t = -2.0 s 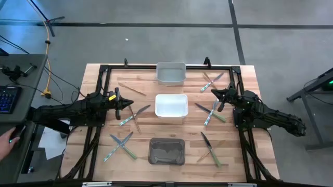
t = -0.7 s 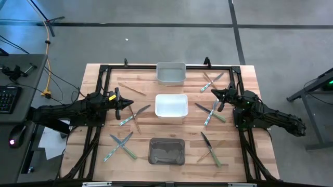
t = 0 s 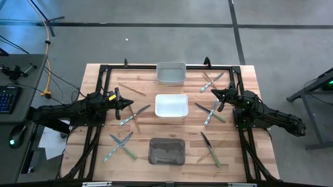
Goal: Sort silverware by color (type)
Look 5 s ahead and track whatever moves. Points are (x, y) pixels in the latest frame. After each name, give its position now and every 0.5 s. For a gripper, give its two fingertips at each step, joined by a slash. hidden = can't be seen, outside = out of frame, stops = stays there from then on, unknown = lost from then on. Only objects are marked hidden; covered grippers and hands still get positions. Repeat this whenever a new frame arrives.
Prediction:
knife with blue patterned handle: (211, 112) (211, 112) (211, 112) (211, 112) (211, 112) (211, 112) (212, 113) (212, 114) hidden (189, 132) (182, 128)
robot's right gripper: (211, 90)/(211, 90) (211, 90)/(211, 90) (212, 87)/(212, 87) (208, 99)/(208, 99) (210, 118)/(212, 112) (208, 124)/(207, 117) (210, 122)/(208, 118) (208, 120)/(207, 119) (197, 125)/(197, 124) (178, 136)/(178, 136) (163, 138)/(163, 138)

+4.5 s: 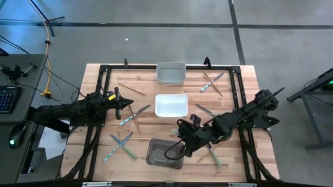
knife with blue patterned handle: (189, 132) (182, 128) (175, 124) (171, 101) (171, 101) (171, 103) stops
dark gray plastic container: (165, 153) (165, 153) (165, 153) (165, 153) (165, 153) (165, 153) (165, 153) (165, 153) (165, 153) (167, 152) (172, 145)
robot's right gripper: (178, 136)/(178, 136) (163, 138)/(163, 138) (159, 129)/(159, 129) (164, 93)/(164, 92) (165, 96)/(165, 95) (161, 99)/(161, 98) (160, 99)/(161, 97) (169, 103)/(169, 103) (172, 138)/(172, 138) (174, 141)/(174, 141) (181, 135)/(181, 135)

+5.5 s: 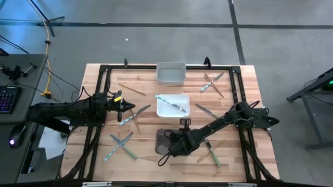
thin wooden knife: (214, 85) (214, 85) (214, 85) (214, 85) (214, 85) (214, 85) (214, 86) (214, 86) (215, 84) (206, 83) (194, 93)
robot's left gripper: (135, 106)/(135, 106) (135, 108)/(135, 108) (136, 112)/(136, 112) (137, 112)/(137, 112) (138, 112)/(138, 112) stops
robot's right gripper: (181, 131)/(181, 131) (186, 130)/(186, 130) (184, 126)/(184, 126) (187, 111)/(187, 111) (204, 87)/(204, 87) (212, 84)/(214, 82) (210, 85)/(212, 83) (211, 84)/(211, 83) (211, 82)/(211, 82) (202, 80)/(202, 80) (188, 89)/(188, 89)

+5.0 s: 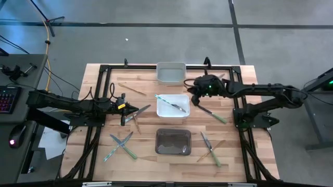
thin wooden knife: (193, 94) (181, 117) (176, 137) (178, 141) (177, 134) (176, 118) (179, 84) (178, 71) (176, 72) (174, 74) (172, 76)
robot's right gripper: (187, 90)/(187, 90) (178, 118)/(179, 118) (172, 142)/(172, 142) (175, 139)/(175, 139) (174, 136)/(174, 136) (175, 123)/(175, 123) (176, 81)/(176, 81) (174, 70)/(174, 70) (172, 72)/(172, 72) (170, 73)/(170, 73) (167, 70)/(168, 67)

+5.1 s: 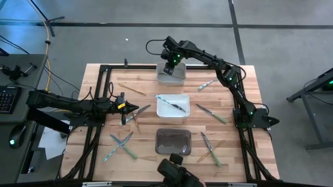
robot's left gripper: (139, 108)/(139, 108) (139, 108)/(139, 108) (139, 109)/(139, 109) (142, 112)/(142, 112) (145, 121)/(145, 121) (150, 124)/(150, 124) (148, 124)/(148, 124) stops
robot's right gripper: (166, 68)/(167, 66) (163, 65)/(163, 65) (172, 66)/(172, 66) (195, 76)/(195, 76) (197, 84)/(197, 84) (200, 106)/(200, 106) (209, 128)/(209, 127) (211, 148)/(215, 143) (209, 149)/(212, 145) (210, 147)/(211, 146) (212, 144)/(212, 144)

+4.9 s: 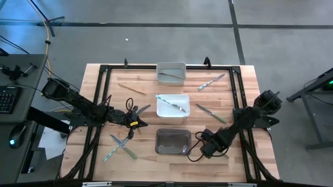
knife with green handle: (213, 147) hidden hidden hidden hidden (210, 142) (194, 143) (181, 140) (178, 140) stops
robot's right gripper: (212, 144)/(212, 144) (212, 144)/(212, 144) (215, 143)/(218, 139) (216, 142)/(217, 140) (216, 141)/(216, 141) (212, 143)/(212, 143) (192, 142)/(192, 142) (179, 140)/(179, 140) (178, 141)/(178, 141) (178, 142)/(178, 142) (176, 140)/(177, 139)

